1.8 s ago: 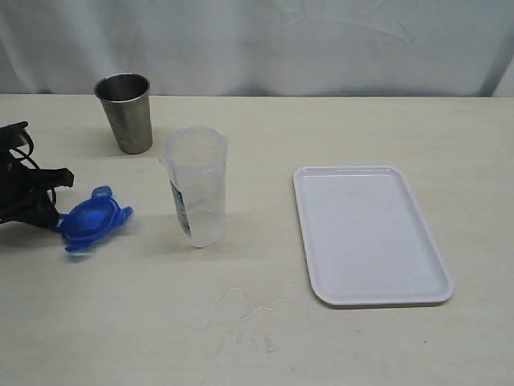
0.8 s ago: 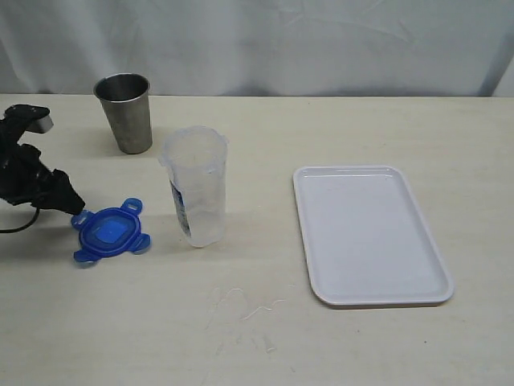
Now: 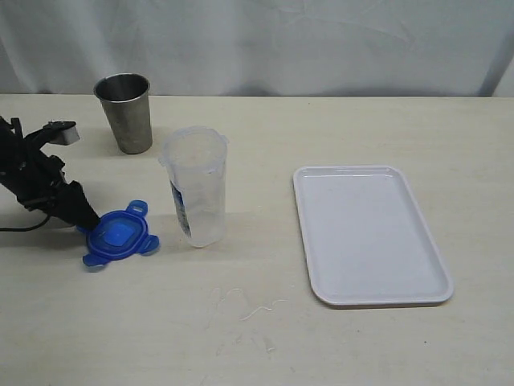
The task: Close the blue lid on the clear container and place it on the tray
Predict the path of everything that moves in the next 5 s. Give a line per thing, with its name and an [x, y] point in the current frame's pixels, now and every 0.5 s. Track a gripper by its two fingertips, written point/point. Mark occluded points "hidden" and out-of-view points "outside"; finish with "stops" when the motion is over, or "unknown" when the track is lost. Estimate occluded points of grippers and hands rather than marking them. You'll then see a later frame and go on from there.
robot's left gripper: [79, 221]/[97, 228] [83, 224]/[101, 229] [66, 157]/[79, 178] [90, 238]/[78, 290] [85, 237]/[75, 285] [92, 241]/[81, 286] [95, 238]/[84, 282] [110, 239]/[101, 280] [115, 239]/[106, 278] [112, 255]/[106, 278] [105, 258]/[105, 260]
robot's right gripper: outside outside outside [511, 202]/outside stops

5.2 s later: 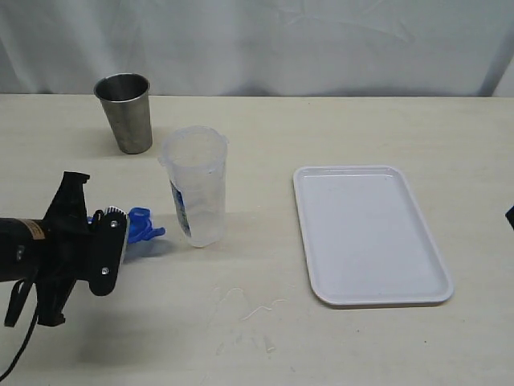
blue lid: [121, 228] [109, 193] [75, 123] [75, 55] [155, 71] [177, 74] [201, 64] [218, 62] [227, 63] [230, 67] [227, 69]
robot's left gripper: [103, 245]/[103, 248] [90, 197]/[90, 199] [49, 133]/[50, 135] [38, 35]/[40, 37] [132, 28]/[134, 27] [137, 71]/[139, 69] [183, 72]/[184, 71] [197, 44]/[199, 43] [204, 45]/[206, 44] [205, 50]/[207, 49] [203, 52]/[205, 51]
robot's right gripper: [511, 203]/outside [510, 204]/[512, 202] [510, 204]/[512, 202] [510, 204]/[512, 202] [510, 205]/[512, 203] [510, 205]/[512, 203] outside [373, 57]/[399, 68] [301, 70]/[313, 89] [301, 61]/[315, 77] [325, 58]/[337, 65]

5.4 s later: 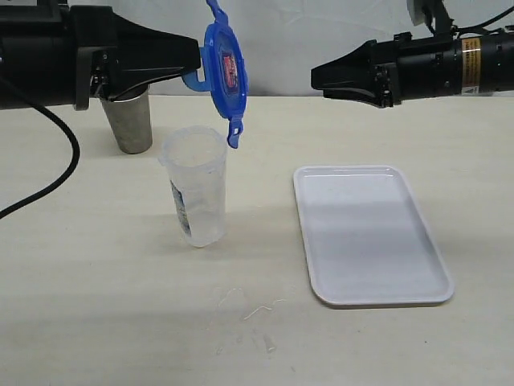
blue lid: [226, 72] [226, 76] [225, 77] [226, 78] [226, 78] [218, 93] [215, 113] [220, 112] [224, 111] [220, 102] [224, 99]
robot's left gripper: [204, 56]/[205, 55] [204, 61]/[205, 60] [203, 62]/[205, 62] [203, 63]/[205, 62] [205, 63]/[206, 62] [194, 95]/[196, 94] [186, 93]/[187, 93] [221, 88]/[223, 88] [210, 98]/[211, 98] [204, 87]/[205, 87] [202, 92]/[204, 92]
robot's right gripper: [308, 78]/[320, 89] [303, 30]/[311, 47] [314, 33]/[321, 45] [334, 46]/[338, 53] [286, 82]/[293, 83] [284, 59]/[292, 65] [285, 71]/[293, 75] [285, 71]/[293, 75] [285, 77]/[293, 81] stops

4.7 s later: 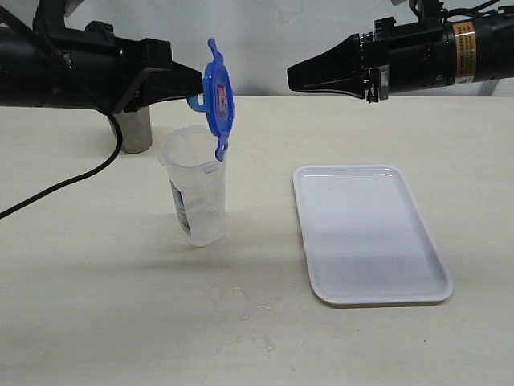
blue lid: [218, 99] [227, 100] [221, 117] [217, 123] [210, 116] [205, 116] [205, 125] [202, 126] [201, 129] [200, 129] [202, 136]
robot's left gripper: [202, 88]/[203, 87] [209, 81]/[210, 80] [192, 113]/[194, 113] [189, 111]/[191, 111] [177, 107]/[178, 106] [167, 107]/[168, 106] [160, 113]/[162, 113] [158, 121]/[160, 120] [158, 121]/[159, 121] stops
robot's right gripper: [285, 77]/[293, 81] [285, 81]/[293, 85] [285, 81]/[293, 85] [287, 82]/[292, 84] [289, 83]/[290, 83] [289, 86]/[290, 86] [207, 115]/[208, 114] [209, 116]/[211, 115] [211, 121]/[213, 120] stops

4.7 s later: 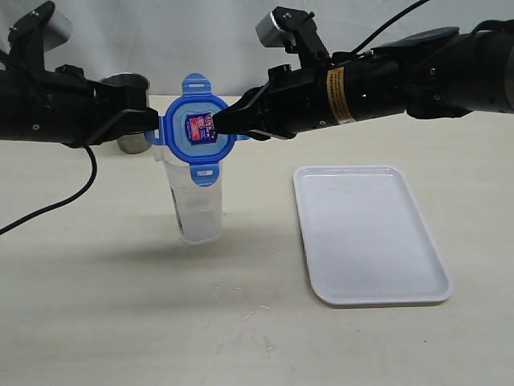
blue lid: [199, 129] [204, 139] [219, 169] [257, 239] [264, 253] [264, 253] [264, 253] [264, 253] [269, 256] [275, 260] [281, 265]
robot's left gripper: [156, 122]/[157, 121] [156, 124]/[157, 124] [145, 126]/[163, 124] [120, 116]/[140, 116] outside/[12, 50] outside/[17, 76] outside/[14, 103] outside stops
robot's right gripper: [213, 121]/[215, 121] [213, 121]/[215, 121] [214, 121]/[216, 120] [229, 111]/[250, 104] [389, 124]/[422, 119] [351, 234]/[378, 232] [271, 281]/[291, 254] [223, 295]/[244, 258] [242, 302]/[259, 266] [242, 293]/[251, 269] [246, 268]/[248, 265]

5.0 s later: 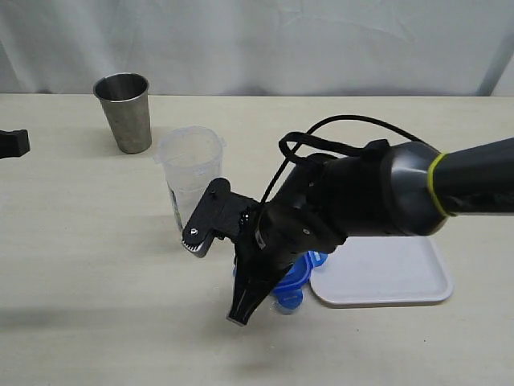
blue lid: [281, 265] [281, 265] [281, 265] [279, 266] [276, 262] [288, 229] [300, 195] [308, 148] [274, 91] [246, 93] [233, 108]
robot's left gripper: outside outside outside/[6, 122] outside/[6, 122] outside/[6, 122] outside/[7, 123] outside/[7, 123] outside/[7, 123] outside/[7, 123] outside/[7, 123] outside/[11, 125]
robot's right gripper: [247, 266]/[248, 264] [313, 248]/[346, 234] [304, 234]/[335, 233] [304, 255]/[324, 254] [301, 257]/[322, 256] [305, 264]/[318, 264] [304, 242]/[306, 242] [322, 128]/[325, 128] [281, 53]/[285, 51] [237, 89]/[240, 87] [243, 96]/[246, 94]

